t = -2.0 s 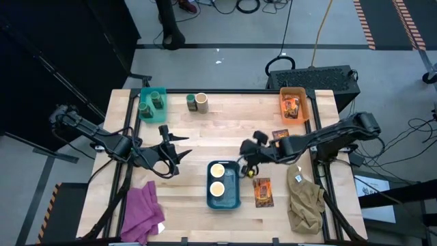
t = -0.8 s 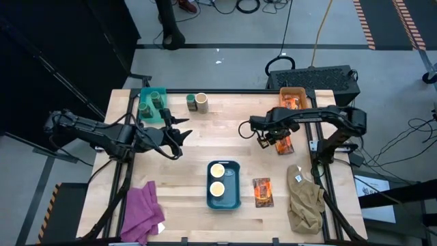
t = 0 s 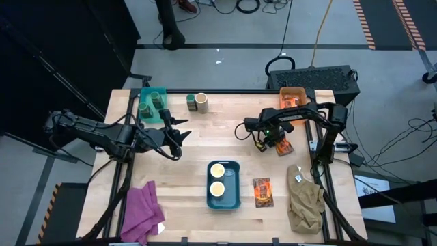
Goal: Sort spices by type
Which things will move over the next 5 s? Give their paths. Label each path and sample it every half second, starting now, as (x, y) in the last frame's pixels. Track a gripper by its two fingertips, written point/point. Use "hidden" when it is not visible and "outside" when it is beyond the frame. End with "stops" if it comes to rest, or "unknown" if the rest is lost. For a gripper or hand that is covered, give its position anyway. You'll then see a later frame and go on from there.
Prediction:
orange and brown spice packet: (281, 143) (277, 135) (269, 120) (284, 102) (290, 103) (292, 104) (293, 103) (296, 107) stops
robot's right gripper: (275, 145)/(278, 143) (280, 144)/(281, 144) (266, 120)/(266, 120) (280, 94)/(280, 94) (289, 95)/(289, 95) (289, 97)/(290, 97) (288, 97)/(290, 96) (286, 97)/(288, 96) (272, 100)/(272, 100) (256, 108)/(256, 108) (240, 115)/(240, 115)

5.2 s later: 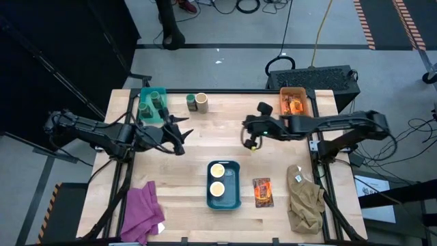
robot's left gripper: (189, 118)/(194, 129) (198, 103)/(202, 114) (186, 95)/(188, 105) (188, 93)/(188, 103) (189, 85)/(191, 94) (191, 88)/(192, 99) (191, 88)/(191, 99) (190, 89)/(191, 100) (190, 90)/(191, 101) (191, 90)/(192, 101) (193, 94)/(193, 104)
robot's right gripper: (242, 123)/(242, 123) (251, 119)/(251, 119) stops

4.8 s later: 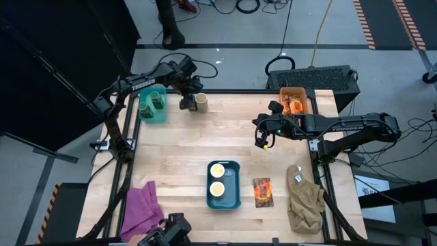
green-lidded spice jar: (192, 103) (192, 103) (191, 102) (185, 101) (172, 100) hidden hidden hidden hidden hidden (154, 109)
robot's left gripper: (192, 93)/(192, 103) (192, 96)/(192, 106) (191, 99)/(191, 106) (188, 97)/(189, 105) (173, 99)/(178, 106) (155, 103)/(164, 106) (147, 105)/(156, 106) (145, 102)/(154, 103) (147, 103)/(156, 105) (150, 105)/(158, 106) (150, 105)/(159, 106)

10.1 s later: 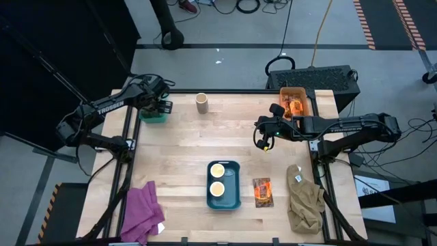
robot's left gripper: (151, 106)/(161, 108) (151, 106)/(161, 108) (150, 105)/(160, 107) (151, 106)/(160, 108) (151, 106)/(160, 108) (151, 106)/(160, 108) (152, 106)/(161, 108) (152, 107)/(162, 109) (149, 106)/(162, 109) (147, 102)/(159, 107) (159, 101)/(171, 106)

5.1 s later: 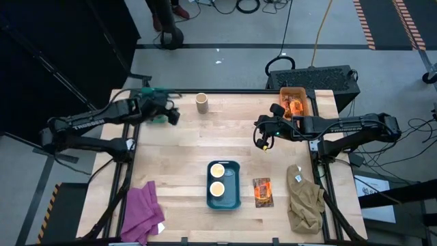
orange and brown spice packet: (263, 193) (263, 193) (263, 193) (263, 193) (263, 193) (262, 194) (266, 183) (274, 140) (290, 106) (294, 106) (294, 107)
robot's left gripper: (166, 101)/(177, 108) (188, 116)/(194, 131) (196, 126)/(197, 143) (190, 114)/(195, 129) (182, 108)/(189, 122) stops
robot's right gripper: (255, 123)/(255, 123) (251, 121)/(251, 121) (241, 147)/(241, 147) (272, 174)/(272, 174) (265, 185)/(269, 184) (262, 186)/(268, 184) (264, 182)/(264, 182) (277, 130)/(277, 130) (294, 94)/(295, 94) (297, 97)/(298, 97) (294, 98)/(301, 94)

